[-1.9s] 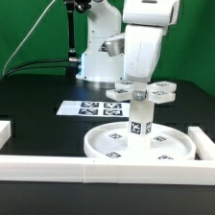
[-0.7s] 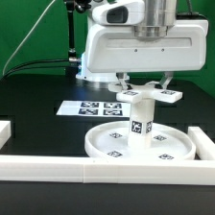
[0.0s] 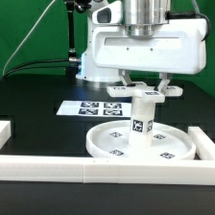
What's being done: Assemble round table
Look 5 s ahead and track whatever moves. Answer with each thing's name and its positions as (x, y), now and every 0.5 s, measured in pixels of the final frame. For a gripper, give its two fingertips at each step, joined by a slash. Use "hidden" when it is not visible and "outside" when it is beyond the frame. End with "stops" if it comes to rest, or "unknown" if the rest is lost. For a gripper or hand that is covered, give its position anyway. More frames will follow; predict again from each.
gripper: (133, 94)/(156, 97) (136, 94)/(155, 98) (142, 94)/(149, 98) (147, 94)/(143, 99) (146, 82)/(145, 87) (147, 80)/(156, 85) (141, 80)/(169, 82) (138, 80)/(177, 79) (136, 81)/(174, 79) (133, 85)/(161, 80) (135, 86)/(152, 81)

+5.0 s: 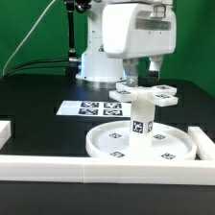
gripper: (135, 86)/(152, 81) (138, 87)/(144, 82) (143, 91)/(141, 85) (146, 90)/(150, 85) (148, 84)/(154, 80) (138, 81)/(155, 78) (137, 82)/(155, 78) (128, 77)/(156, 74) (129, 83)/(159, 80) (127, 95)/(157, 92) (128, 95)/(151, 92)

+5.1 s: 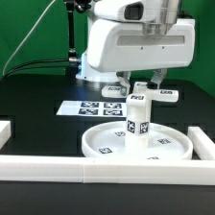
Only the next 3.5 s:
white cross-shaped table base: (140, 94) (142, 94) (144, 95) stops
white cylindrical table leg: (138, 120) (139, 121) (142, 121) stops
white round tabletop: (137, 145) (138, 145) (141, 146) stops
gripper: (130, 95)/(150, 92) (129, 94)/(152, 93) (134, 93)/(159, 96) (136, 92)/(157, 96) (141, 92)/(150, 97) (144, 92)/(147, 97) (149, 92)/(138, 96) (154, 92)/(137, 97)

